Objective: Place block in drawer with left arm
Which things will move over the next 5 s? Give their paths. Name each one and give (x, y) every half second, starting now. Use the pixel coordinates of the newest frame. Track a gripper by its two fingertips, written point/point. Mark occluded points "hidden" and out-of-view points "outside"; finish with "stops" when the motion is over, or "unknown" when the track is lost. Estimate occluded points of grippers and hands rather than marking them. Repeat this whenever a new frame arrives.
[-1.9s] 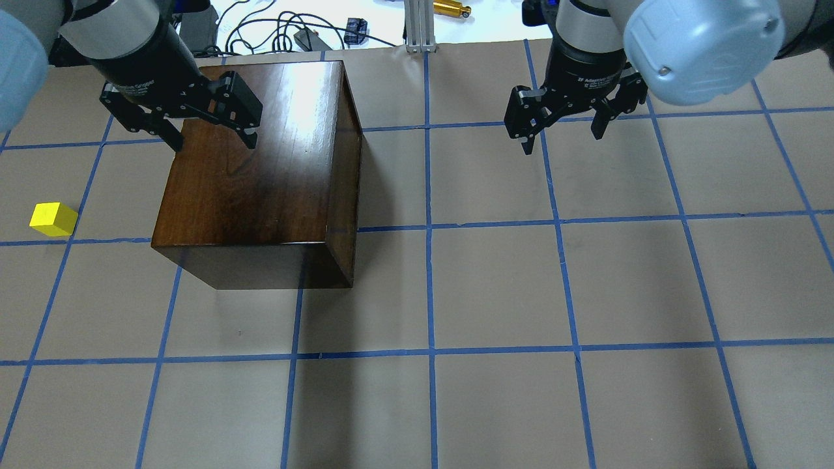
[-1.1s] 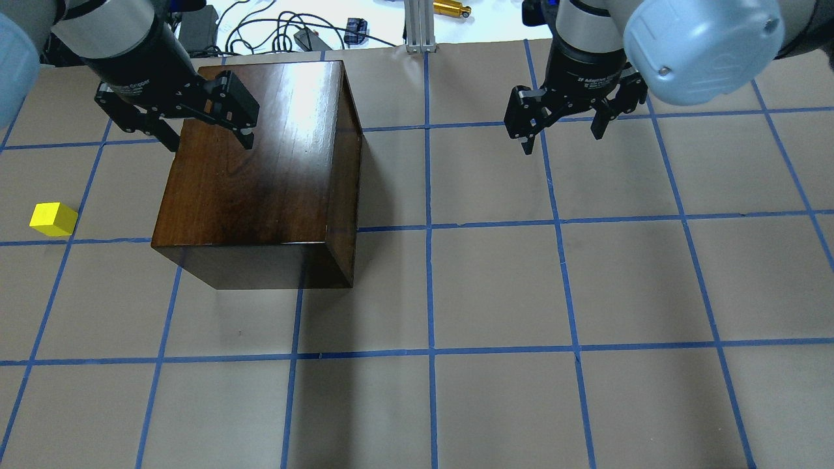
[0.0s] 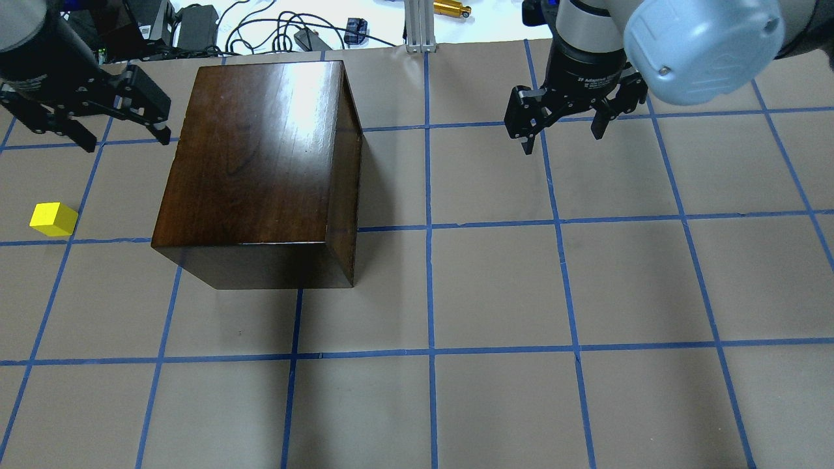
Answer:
wooden drawer: hidden hidden hidden hidden hidden hidden hidden hidden hidden (194, 173) (166, 174)
robot's left gripper: (101, 147)/(169, 139) outside/(70, 160) outside/(2, 191) outside/(33, 170) (51, 167)/(88, 154) (114, 158)/(146, 147) (144, 160)/(173, 149) (157, 170)/(186, 159) (163, 174)/(190, 162) (144, 176)/(174, 166) (105, 183)/(136, 174)

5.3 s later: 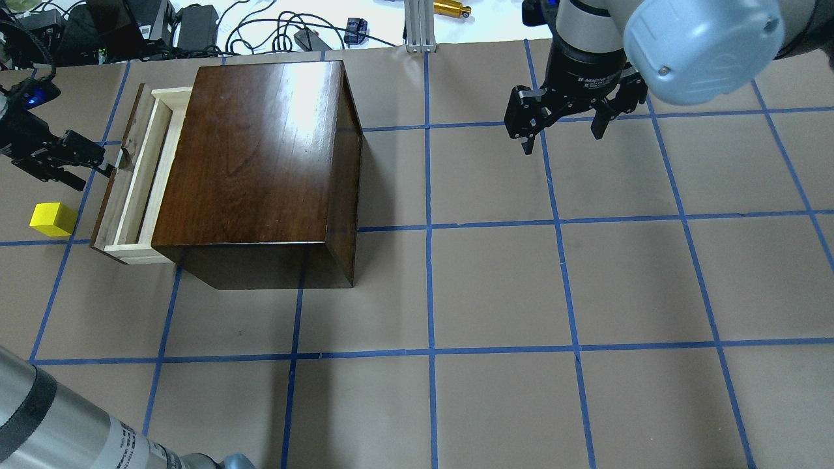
robot's left gripper: (87, 187)/(118, 177) (69, 189)/(101, 179) (38, 180)/(74, 172) outside/(39, 166) outside/(8, 171) (8, 168)/(69, 161) (101, 155)/(167, 150) (167, 143)/(233, 141) (175, 141)/(240, 140) (173, 141)/(239, 140) (141, 135)/(205, 137)

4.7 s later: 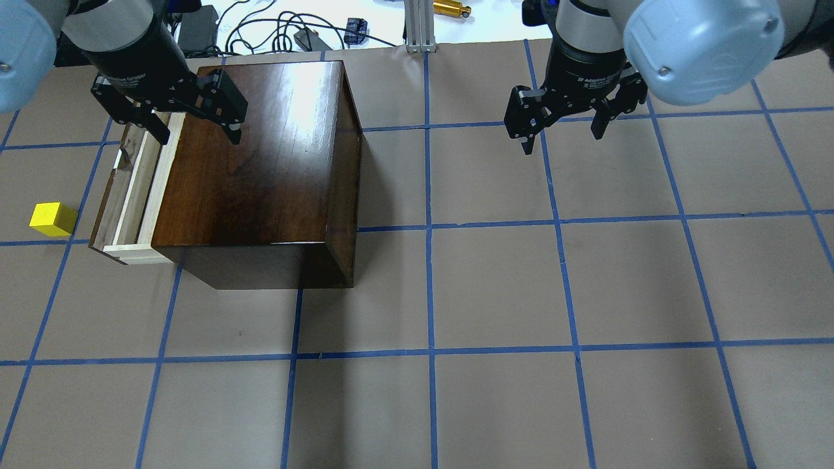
robot's left gripper: (170, 139)/(235, 138) (93, 136)/(156, 141) outside/(32, 171) outside outside outside (23, 182)/(10, 222) (47, 196)/(32, 234) (56, 201)/(41, 239) (60, 203)/(46, 239) (60, 211)/(51, 233)

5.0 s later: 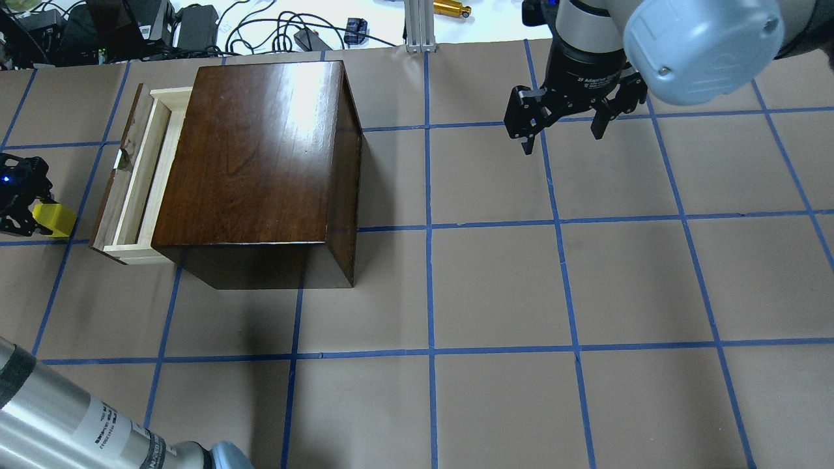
yellow block: (53, 219) (54, 219) (56, 217) (48, 212) (23, 191) (31, 141) (109, 133) (148, 139) (159, 150) stops
robot's left gripper: (60, 211)/(51, 233) (59, 211)/(51, 233) (62, 209)/(54, 231) (58, 205)/(50, 227) (25, 184)/(16, 208) (36, 132)/(26, 158) (124, 113)/(116, 138) (162, 136)/(155, 159) (167, 136)/(158, 166) (142, 116)/(129, 158) (102, 125)/(98, 171)

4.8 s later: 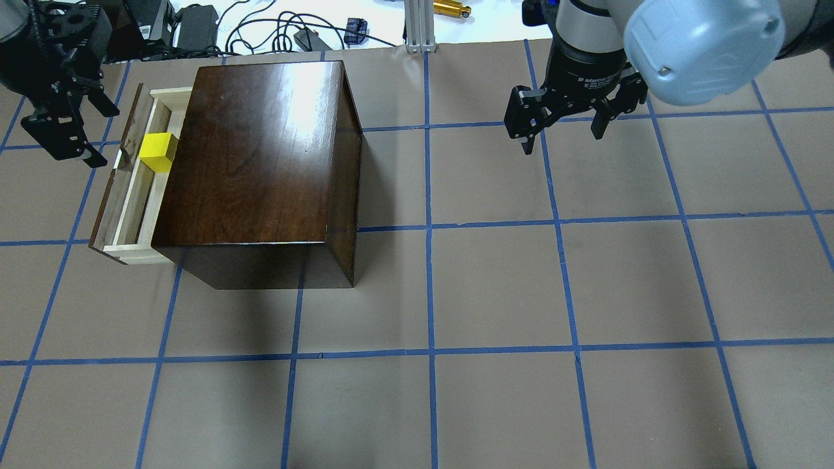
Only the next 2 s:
robot's left gripper: (113, 119)/(102, 165) (101, 140)/(124, 179) (152, 138)/(209, 153) (202, 140)/(267, 141) (209, 139)/(276, 139)

